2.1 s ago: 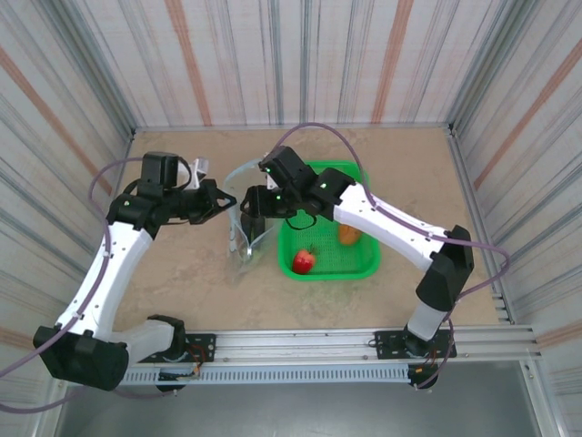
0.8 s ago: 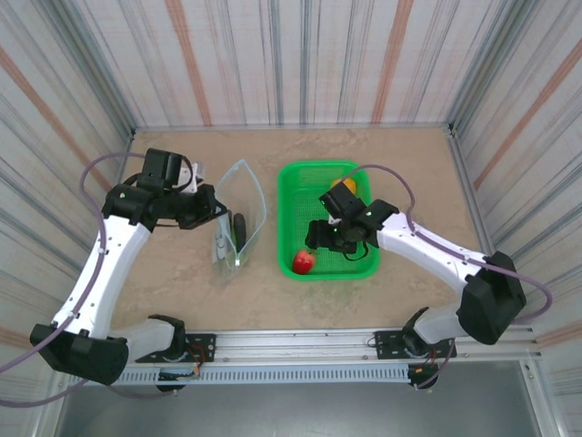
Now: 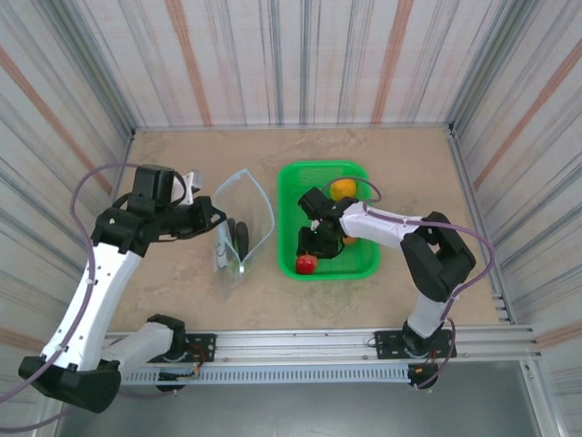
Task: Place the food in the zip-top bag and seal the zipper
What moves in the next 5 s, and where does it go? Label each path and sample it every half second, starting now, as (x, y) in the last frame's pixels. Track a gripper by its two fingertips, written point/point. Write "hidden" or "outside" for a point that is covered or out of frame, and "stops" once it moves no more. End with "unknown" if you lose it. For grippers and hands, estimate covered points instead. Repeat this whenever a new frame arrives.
clear zip-top bag: (241, 228) (246, 226) (249, 224) stops
red strawberry: (306, 263) (310, 254) (320, 246) (289, 225) (258, 204) (236, 258) (239, 261) stops
dark eggplant: (242, 239) (246, 238) (254, 233) (254, 233) (255, 232) hidden hidden hidden hidden (257, 230) (257, 230)
dark green cucumber: (232, 239) (236, 238) (243, 233) (244, 232) (245, 231) hidden hidden hidden hidden (246, 229) (246, 229)
robot's left gripper: (224, 217)/(225, 217) (230, 215)/(230, 215) (233, 214)/(233, 214) (236, 212)/(237, 212) stops
robot's right gripper: (299, 254)/(314, 256) (305, 242)/(320, 245) (314, 233)/(330, 234) (315, 182)/(333, 182) (253, 191)/(271, 185) (243, 239)/(261, 231) (243, 231)/(263, 222) (263, 198)/(285, 190) (329, 206)/(352, 205) (338, 233)/(360, 233) (337, 233)/(357, 233)

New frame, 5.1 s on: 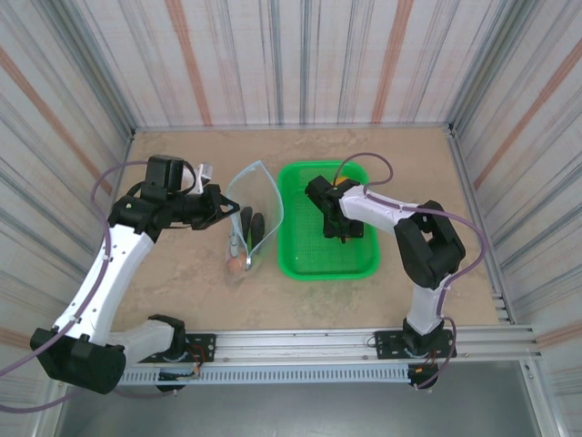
orange-brown bread roll: hidden hidden (319, 183) (268, 184) (261, 206) (263, 225) stops
robot's right gripper: (337, 232)/(357, 232) (337, 225)/(354, 226) (313, 200)/(331, 197) (257, 192)/(274, 185) (254, 208)/(275, 201) (253, 208)/(276, 199) (286, 176)/(310, 171) (328, 202)/(352, 200) (331, 211)/(352, 206) (335, 208)/(356, 203) (331, 211)/(350, 207)

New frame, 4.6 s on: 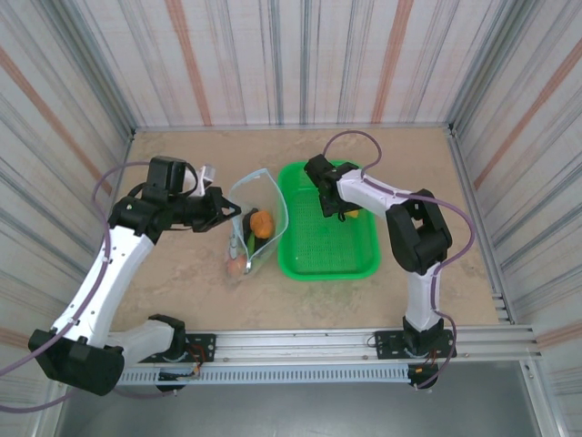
small orange fruit: (351, 208) (342, 211) (320, 203) (296, 193) (271, 200) (254, 230) (250, 253) stops
robot's right gripper: (335, 208)/(356, 203) (331, 210)/(349, 207) (332, 206)/(347, 204) (308, 183)/(324, 181) (251, 202)/(266, 197) (246, 225)/(262, 220) (245, 230)/(266, 224) (260, 198)/(281, 194) (326, 182)/(350, 182) (326, 191)/(354, 189) (328, 191)/(353, 189)

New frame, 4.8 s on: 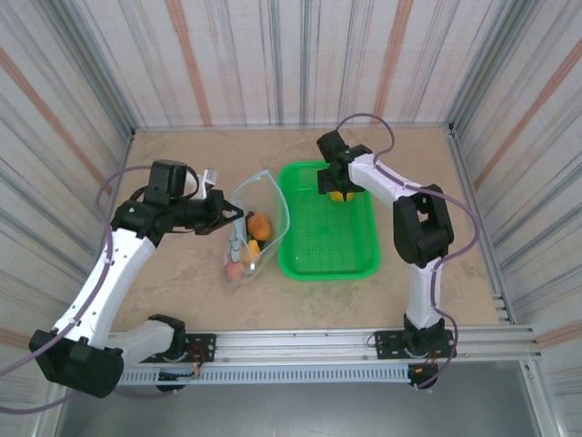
clear zip-top bag: (256, 228) (255, 228) (255, 228) (255, 229) (255, 231) (255, 235) (256, 238) (251, 230) (237, 229) stops
green plastic basket: (327, 220) (327, 220) (327, 220) (327, 220) (327, 220) (327, 220) (327, 220) (327, 220) (327, 220) (326, 220) (326, 208)
red strawberry: (235, 270) (235, 270) (235, 270) (235, 271) (234, 272) (233, 272) (236, 273) (231, 272) (216, 270) stops
orange-brown bread roll: (259, 227) (259, 227) (259, 227) (260, 229) (261, 232) (264, 234) (266, 235) (256, 231) (242, 229) stops
small orange fruit: (250, 251) (250, 251) (249, 251) (249, 252) (247, 252) (247, 252) (248, 252) (242, 252) (229, 250) stops
yellow bell pepper: (342, 189) (333, 181) (324, 173) (301, 181) (263, 209) (261, 226) (257, 233) (242, 232) (231, 230) stops
dark eggplant: (258, 237) (258, 237) (258, 237) (258, 238) (258, 241) hidden hidden (253, 241) (239, 241) stops
dark green cucumber: (246, 233) (246, 233) (246, 233) (246, 235) (246, 238) hidden hidden (239, 237) (225, 235) stops
robot's left gripper: (242, 214)/(242, 214) (242, 215)/(242, 215) (242, 215)/(242, 215) (242, 212)/(242, 212) (242, 212)/(242, 212) (242, 212)/(243, 212) (243, 214)/(243, 213) (229, 213)/(229, 213) (221, 212)/(221, 212) stops
robot's right gripper: (327, 187)/(353, 185) (331, 192)/(350, 190) (328, 180)/(348, 179) (285, 190)/(304, 182) (260, 223)/(278, 212) (251, 237)/(267, 225) (245, 241)/(266, 225) (286, 207)/(299, 199) (296, 243)/(303, 240) (301, 278)/(306, 275) (336, 278)/(340, 277)

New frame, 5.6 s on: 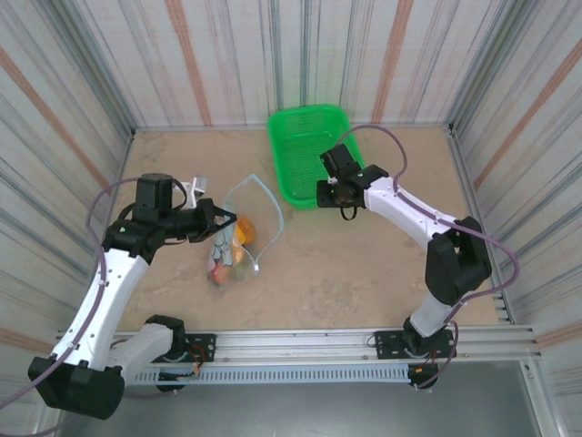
clear zip-top bag: (244, 233) (250, 235) (258, 235) (264, 233) (266, 226) (268, 221) (279, 222) (295, 227) (298, 235) (301, 239) (304, 243)
red strawberry: (220, 273) (220, 271) (233, 275) (241, 269) (238, 261) (238, 254) (245, 246) (252, 231) (255, 237) (259, 237) (260, 238)
orange-brown bread roll: (244, 231) (251, 234) (265, 235) hidden (284, 238) (288, 237) (293, 243) (297, 253) (302, 260) (303, 265) (306, 268)
small orange fruit: (235, 253) (239, 256) (252, 260) (260, 264) (258, 259) (257, 254) (260, 249) (262, 242) (265, 249) (266, 252) (267, 254)
yellow bell pepper: (236, 235) (243, 239) (256, 242) (262, 242) (262, 241) (264, 237) (272, 237) (280, 238) (285, 245) (287, 248) (289, 249)
dark eggplant: hidden hidden hidden hidden (272, 250) (275, 250) (278, 252) (279, 255) (283, 263) (285, 267) (286, 269)
robot's left gripper: (235, 218)/(235, 218) (247, 222)/(247, 222) (255, 223)/(255, 223) (265, 214)/(271, 214) (228, 187)/(246, 190) (228, 185)/(245, 195) (247, 200)/(255, 210) (256, 200)/(262, 208) (256, 209)/(263, 219) (263, 215)/(266, 220) (261, 216)/(265, 224)
robot's right gripper: (319, 198)/(332, 198) (282, 230)/(297, 218) (278, 260)/(278, 240) (264, 256)/(264, 256) (262, 224)/(262, 224) (263, 223)/(263, 223) (273, 209)/(274, 209) (276, 214)/(276, 214) (280, 228)/(280, 228) (281, 230)/(281, 230) (287, 229)/(288, 229)

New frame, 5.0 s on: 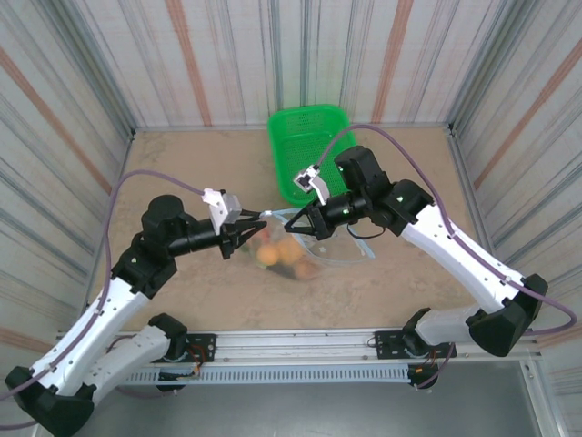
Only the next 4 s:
red strawberry: (260, 238) (260, 242) (259, 246) stops
small orange fruit: (267, 254) (269, 257) (271, 260) stops
robot's left gripper: (262, 216)/(265, 224) (267, 219)/(271, 231) (270, 219)/(273, 227) (272, 224)/(272, 224) (272, 226)/(272, 226) stops
robot's right gripper: (287, 229)/(287, 229) (290, 235)/(290, 235) (289, 237)/(289, 237) (290, 236)/(290, 236) (295, 233)/(298, 226) (274, 220)/(276, 209) (268, 227)/(269, 216) (269, 228)/(269, 220) (270, 227)/(270, 223)

